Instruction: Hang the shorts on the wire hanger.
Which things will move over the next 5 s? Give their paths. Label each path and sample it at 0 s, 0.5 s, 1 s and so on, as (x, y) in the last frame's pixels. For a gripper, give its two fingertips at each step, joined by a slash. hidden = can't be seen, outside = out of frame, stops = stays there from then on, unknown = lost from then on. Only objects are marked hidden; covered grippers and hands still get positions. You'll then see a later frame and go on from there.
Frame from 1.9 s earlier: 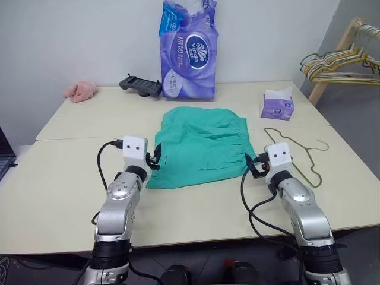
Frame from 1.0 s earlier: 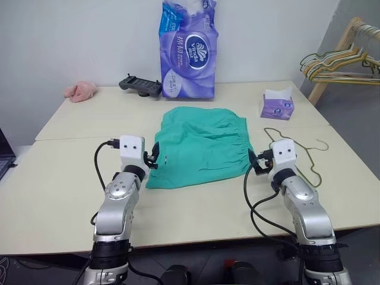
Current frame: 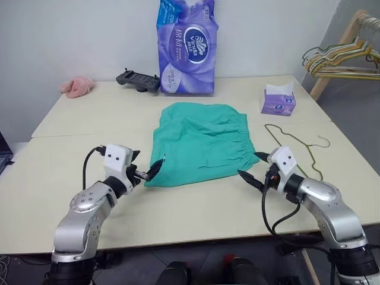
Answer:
green shorts: (201, 144) (202, 143) (202, 142) (202, 142) (202, 142) (202, 142) (201, 135) (197, 107) (191, 64) (189, 115) (196, 145)
olive wire hanger: (299, 151) (300, 149) (301, 149) (301, 149) (301, 150) (299, 150) (299, 150) (300, 149) (297, 148) (287, 148) (296, 151)
left gripper: (140, 151)/(163, 159) (146, 165)/(165, 179) (155, 168)/(172, 184) (166, 167)/(181, 184) (169, 166)/(183, 183) (169, 172)/(177, 181) (167, 162)/(170, 165) (159, 93)/(162, 95) (141, 6)/(144, 8) (131, 103)/(134, 106) (140, 169)/(143, 173)
right gripper: (237, 170)/(254, 153) (241, 175)/(254, 154) (245, 173)/(257, 152) (247, 171)/(258, 151) (247, 169)/(257, 152) (249, 165)/(254, 156) (251, 152)/(253, 150) (252, 102)/(254, 99) (256, 43)/(259, 40) (229, 134)/(231, 132) (234, 166)/(235, 164)

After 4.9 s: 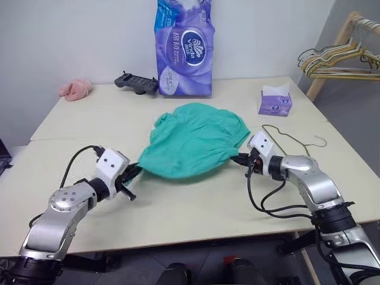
green shorts: (195, 141) (199, 159) (196, 88) (195, 94) (194, 156) (194, 178) (194, 186) (193, 188) (192, 190) stops
olive wire hanger: (296, 151) (298, 151) (290, 147) (282, 144) (288, 147) (294, 148) (294, 147) (294, 147) (295, 146) (292, 144) (288, 142)
left gripper: (140, 164)/(142, 167) (142, 190)/(145, 194) (151, 107)/(154, 110) (151, 120)/(153, 123) (140, 202)/(142, 207) (137, 228)/(138, 234) (142, 232)/(138, 243) (149, 180)/(151, 200) (174, 146)/(182, 172) (213, 147)/(222, 175) (223, 153)/(228, 182)
right gripper: (230, 158)/(232, 156) (249, 199)/(251, 197) (247, 127)/(249, 125) (243, 120)/(245, 118) (239, 174)/(241, 171) (245, 204)/(247, 201) (251, 220)/(255, 213) (257, 210)/(259, 191) (268, 188)/(277, 166) (289, 161)/(309, 144) (306, 156)/(324, 134)

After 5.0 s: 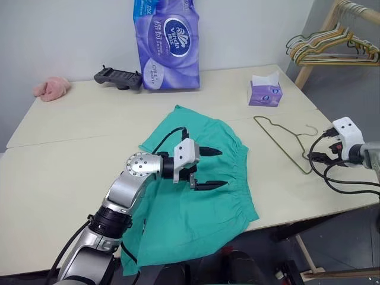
olive wire hanger: (288, 142) (288, 142) (288, 142) (288, 142) (278, 133) (273, 123) (267, 113) (252, 110) (242, 104) (236, 101) (233, 96)
left gripper: (223, 153)/(228, 182) (224, 148)/(232, 176) (224, 148)/(232, 177) (225, 148)/(233, 178) (219, 142)/(229, 168) (212, 135)/(223, 157) (205, 128)/(218, 145) (207, 133)/(218, 148) (210, 135)/(219, 148) (212, 137)/(217, 145) (212, 136)/(214, 138)
right gripper: (306, 156)/(324, 134) (298, 157)/(312, 137) (300, 157)/(308, 145) (302, 156)/(305, 153) (299, 139)/(300, 136) (295, 118)/(296, 115) (292, 97)/(292, 93) (276, 91)/(276, 88) (268, 85)/(268, 81) (262, 81)/(263, 77) (262, 90)/(265, 75)

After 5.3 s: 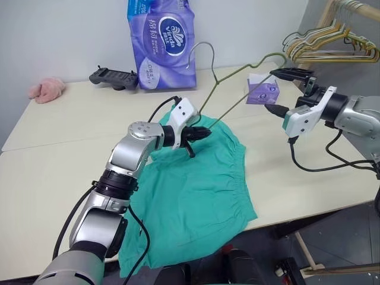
olive wire hanger: (229, 88) (219, 109) (220, 123) (222, 126) (223, 126) (222, 124) (223, 124) (236, 128) (259, 146) (282, 170) (304, 194)
left gripper: (210, 130)/(212, 132) (185, 120)/(187, 123) (183, 118)/(185, 121) (186, 119)/(187, 122) (187, 119)/(188, 122) (186, 118)/(188, 121) (189, 115)/(189, 124) (179, 95)/(182, 122) (168, 96)/(178, 123) (169, 113)/(180, 139) (170, 131)/(181, 155)
right gripper: (264, 105)/(270, 72) (262, 119)/(270, 88) (252, 131)/(262, 104) (248, 133)/(258, 109) (248, 134)/(258, 113) (249, 126)/(251, 123) (250, 126)/(251, 123) (266, 130)/(268, 127) (289, 158)/(290, 155) (307, 198)/(308, 195) (326, 239)/(327, 236)

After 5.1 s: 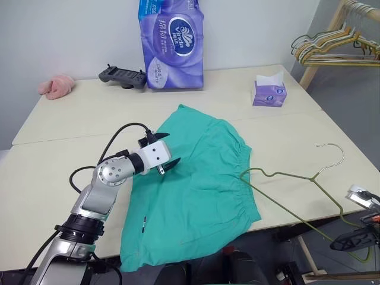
olive wire hanger: (309, 198) (316, 198) (314, 196) (301, 189) (294, 180) (294, 198) (292, 193) (290, 189) (274, 178) (264, 162) (255, 154)
right gripper: (330, 247)/(331, 244) (335, 245)/(336, 242) (332, 243)/(333, 240) (319, 237)/(319, 234) (310, 230)/(311, 227) (315, 249)/(315, 246) (311, 242)/(312, 239) (308, 235)/(309, 232) (290, 221)/(291, 218) (273, 201)/(274, 199) (263, 193)/(263, 190)

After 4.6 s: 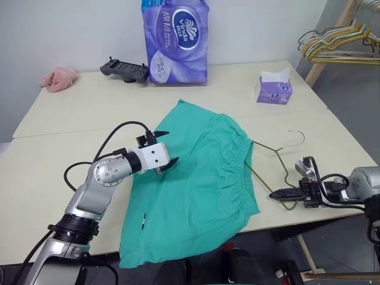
green shorts: (190, 186) (189, 184) (189, 183) (191, 179) (192, 174) (188, 174) (187, 174) (186, 174) (185, 175) (184, 175) (182, 175)
olive wire hanger: (262, 158) (254, 153) (253, 149) (256, 138) (241, 124) (232, 125) (226, 124) (222, 121) (218, 118) (215, 118) (210, 118)
left gripper: (170, 132)/(179, 157) (169, 131)/(179, 156) (171, 129)/(181, 154) (171, 109)/(183, 135) (174, 68)/(186, 99) (191, 91)/(191, 121) (199, 104)/(195, 128) (200, 109)/(198, 124) (202, 115)/(201, 121) (200, 119)/(199, 123) (194, 122)/(193, 126)
right gripper: (269, 197)/(270, 194) (261, 192)/(262, 189) (260, 187)/(261, 184) (266, 175)/(267, 173) (266, 154)/(267, 151) (263, 141)/(264, 139) (260, 134)/(262, 131) (258, 130)/(259, 128) (256, 127)/(257, 124) (252, 127)/(255, 121) (254, 133)/(261, 113)

